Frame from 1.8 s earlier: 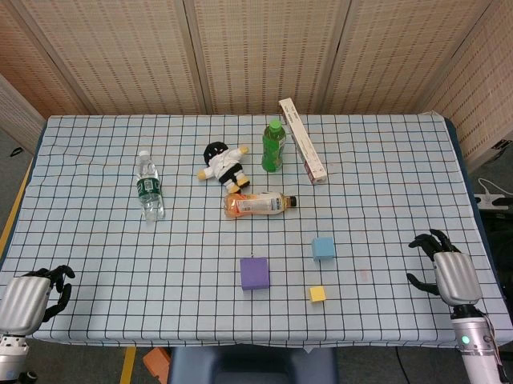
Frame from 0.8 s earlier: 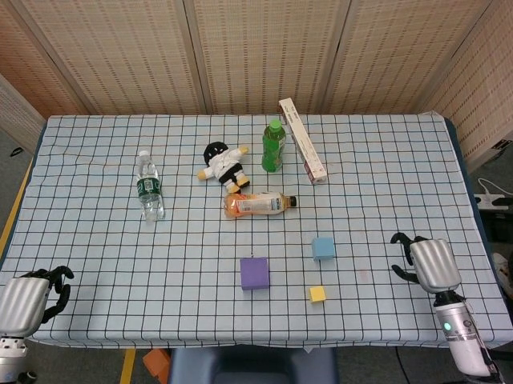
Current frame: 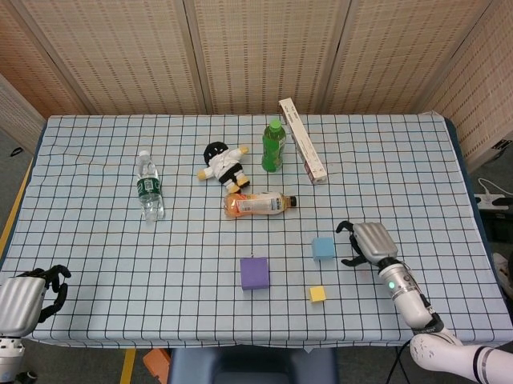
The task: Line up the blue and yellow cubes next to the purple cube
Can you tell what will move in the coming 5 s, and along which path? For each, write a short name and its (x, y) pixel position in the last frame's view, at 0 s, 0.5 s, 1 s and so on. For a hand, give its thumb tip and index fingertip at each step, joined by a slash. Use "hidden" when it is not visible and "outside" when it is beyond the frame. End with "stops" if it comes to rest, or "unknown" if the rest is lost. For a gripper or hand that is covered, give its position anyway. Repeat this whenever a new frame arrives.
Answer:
blue cube: (323, 249) (323, 249) (324, 249) (317, 249) (303, 256) (292, 263) (284, 269) (280, 270) (279, 273) stops
right robot hand: (342, 261)/(337, 232) (333, 262)/(329, 234) (332, 260)/(331, 238) (325, 260)/(326, 238) (313, 266)/(312, 245) (302, 273)/(300, 252) (293, 277)/(291, 256) (290, 278)/(287, 258) (289, 279)/(287, 262) (289, 279)/(287, 263) (296, 269)/(292, 256)

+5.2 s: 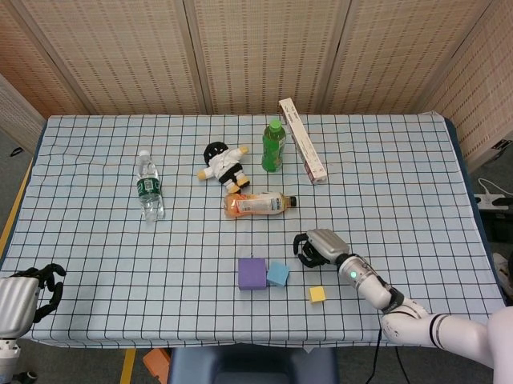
right robot hand: (300, 256)/(296, 254) (296, 253)/(291, 258) (291, 256)/(286, 263) (288, 258)/(282, 263) (284, 258)/(278, 263) (282, 257)/(277, 264) (280, 257)/(275, 264) (280, 257)/(276, 264) (286, 255)/(281, 262) (302, 260)/(297, 253) (332, 282)/(323, 261)

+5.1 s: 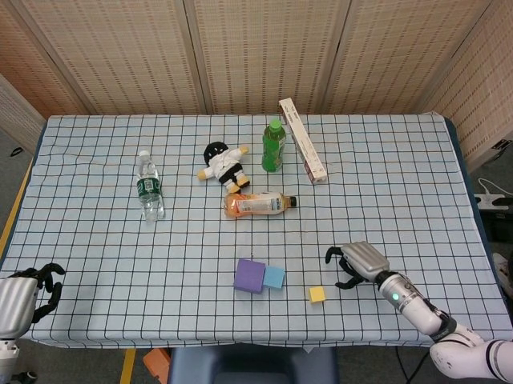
yellow cube: (317, 294) (317, 294) (318, 297) (318, 296) (311, 290) (299, 286) (293, 285) (292, 283) stops
right robot hand: (336, 285)/(327, 262) (335, 304)/(321, 277) (329, 309)/(317, 285) (322, 306)/(317, 288) (314, 300)/(312, 283) (302, 294)/(301, 278) (296, 293)/(294, 277) (294, 291)/(292, 275) (292, 289)/(289, 271) (296, 286)/(287, 267) (307, 276)/(298, 273)

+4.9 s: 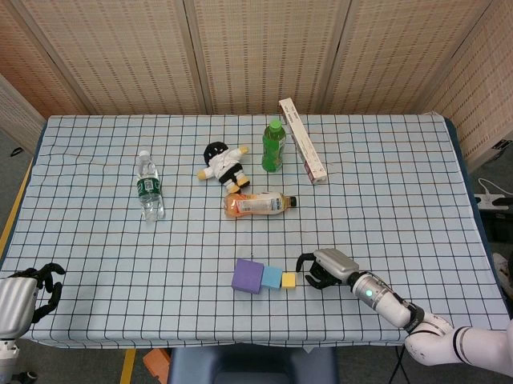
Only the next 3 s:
right robot hand: (306, 277)/(297, 271) (308, 273)/(302, 281) (303, 275)/(296, 284) (301, 275)/(294, 284) (300, 276)/(293, 284) (331, 274)/(325, 271) (400, 259)/(398, 234)

